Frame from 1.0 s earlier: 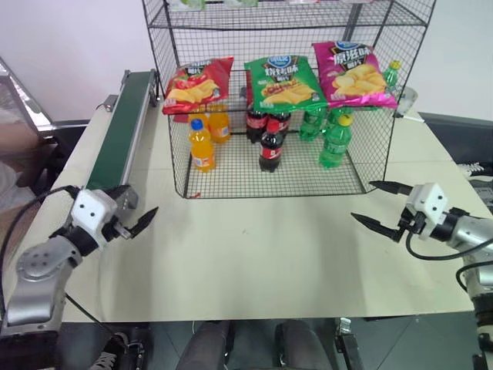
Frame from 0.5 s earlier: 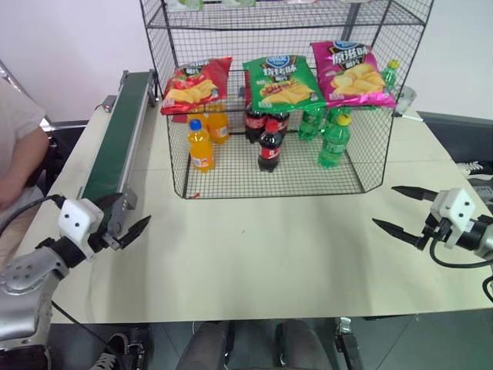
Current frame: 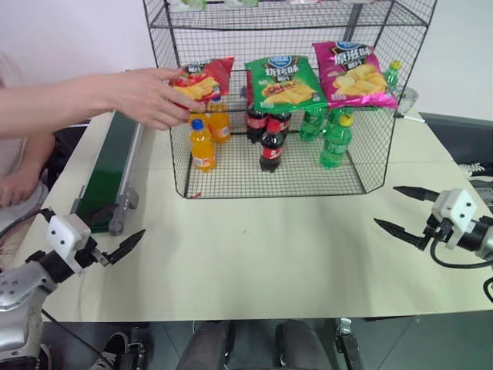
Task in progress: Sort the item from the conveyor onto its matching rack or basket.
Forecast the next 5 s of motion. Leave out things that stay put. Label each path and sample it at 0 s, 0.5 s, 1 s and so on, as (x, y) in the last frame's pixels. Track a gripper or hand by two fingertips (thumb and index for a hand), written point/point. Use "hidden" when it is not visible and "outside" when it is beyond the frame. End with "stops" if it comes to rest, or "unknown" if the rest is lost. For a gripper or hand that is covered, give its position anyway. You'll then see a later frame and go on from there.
red chip bag: (199, 82) (175, 49) (91, 21) (132, 67) (128, 83) (129, 99) (121, 121) (118, 142) (108, 169) (96, 202) (89, 209)
left gripper: (118, 204)/(146, 229) (114, 210)/(141, 233) (109, 215)/(135, 237) (94, 214)/(126, 235) (75, 227)/(109, 235) (116, 210)/(150, 201) (66, 213)/(110, 221) (35, 219)/(74, 241) (54, 221)/(88, 242) (69, 214)/(99, 235) (85, 222)/(87, 227)
right gripper: (393, 187)/(374, 218) (390, 187)/(371, 217) (385, 185)/(366, 216) (373, 181)/(355, 212) (364, 183)/(347, 214) (365, 184)/(346, 215) (326, 205)/(316, 243) (299, 210)/(295, 253) (292, 212)/(288, 255) (287, 214)/(284, 256) (292, 207)/(287, 247)
hand on the right: (183, 72)/(203, 107) (146, 45)/(166, 66) (39, 15)/(77, 24) (132, 68)/(143, 76) (126, 89)/(145, 94) (55, 110)/(72, 104) outside (12, 158)/(8, 170) (12, 164)/(11, 175) (9, 172)/(12, 184) (7, 175)/(8, 187)

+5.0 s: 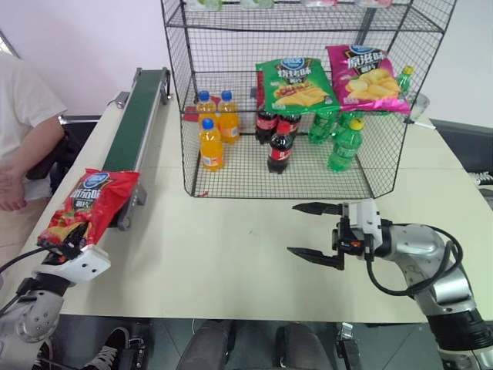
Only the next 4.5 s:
red chip bag: (89, 209) (91, 210) (140, 160) (189, 110) (203, 74) (205, 86) (206, 82) (204, 84) (202, 85) (197, 88)
left gripper: (85, 222)/(87, 227) (85, 218)/(87, 221) (132, 167)/(134, 170) (180, 115)/(182, 119) (205, 73)/(208, 77) (205, 80)/(213, 82) (194, 79)/(229, 86) (193, 91)/(229, 102) (193, 103)/(230, 118) (185, 126)/(217, 144)
right gripper: (292, 207)/(287, 247) (295, 204)/(289, 244) (309, 186)/(297, 222) (323, 168)/(305, 200) (330, 158)/(308, 187) (346, 132)/(314, 159) (345, 130)/(313, 157) (340, 135)/(310, 162) (335, 140)/(307, 168) (337, 144)/(311, 174)
hand on the left: (2, 192)/(10, 211) (2, 193)/(10, 212) (2, 193)/(11, 212) (2, 193)/(11, 212) (2, 191)/(13, 210) (1, 193)/(7, 210) (1, 194)/(5, 212) (1, 198)/(4, 214) (1, 201)/(3, 216) (1, 207)/(2, 220)

